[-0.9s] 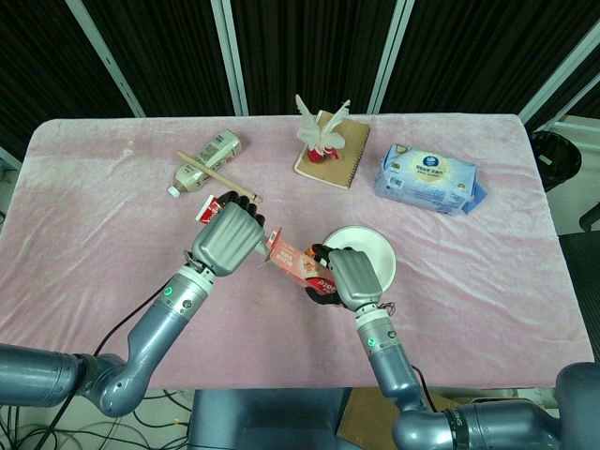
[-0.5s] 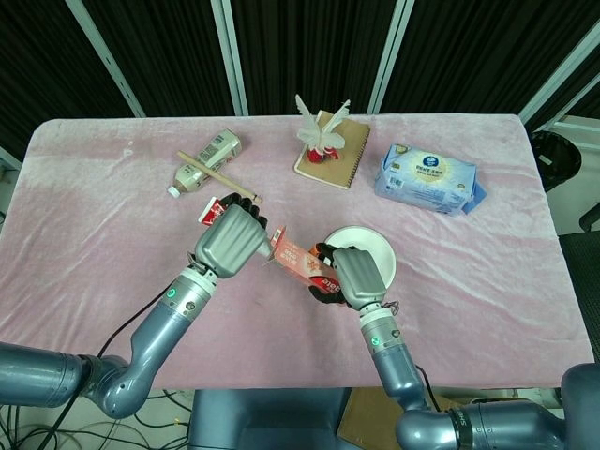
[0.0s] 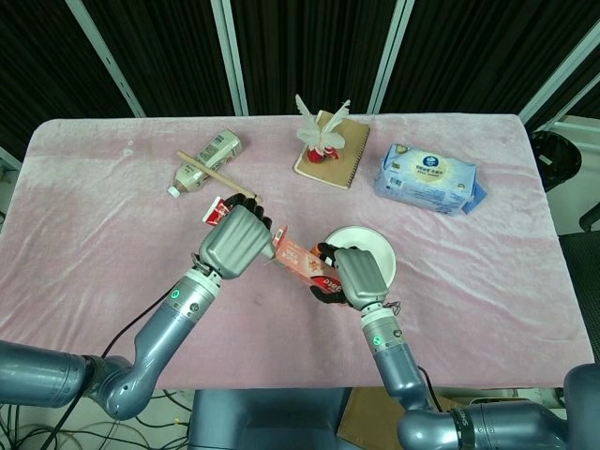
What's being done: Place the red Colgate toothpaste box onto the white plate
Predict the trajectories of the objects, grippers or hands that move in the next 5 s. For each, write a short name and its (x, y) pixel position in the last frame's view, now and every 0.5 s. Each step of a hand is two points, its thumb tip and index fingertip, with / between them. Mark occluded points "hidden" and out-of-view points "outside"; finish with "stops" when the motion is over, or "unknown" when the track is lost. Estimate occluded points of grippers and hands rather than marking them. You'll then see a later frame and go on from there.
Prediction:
red Colgate toothpaste box: (312, 267) (314, 267) (315, 267) (316, 262) (326, 258) (336, 253) (359, 257) (377, 261) (369, 265) (365, 267) (365, 267)
red Colgate toothpaste tube: (245, 232) (249, 231) (262, 229) (292, 226) hidden hidden hidden hidden hidden hidden hidden
left robot hand: (253, 240)/(263, 232) (257, 240)/(267, 232) (270, 240)/(282, 233) (299, 241)/(310, 232) (324, 250)/(355, 216) (306, 251)/(337, 204) (214, 269)/(251, 218) (171, 306)/(193, 249) (152, 317)/(168, 259) (129, 333)/(138, 271) (111, 345)/(114, 280)
right robot hand: (311, 287)/(312, 249) (312, 286)/(313, 249) (312, 285)/(313, 248) (309, 278)/(318, 241) (314, 274)/(328, 234) (325, 263)/(337, 229) (351, 271)/(360, 237) (377, 278)/(382, 244) (380, 288)/(382, 244) (422, 315)/(423, 258) (483, 345)/(485, 279)

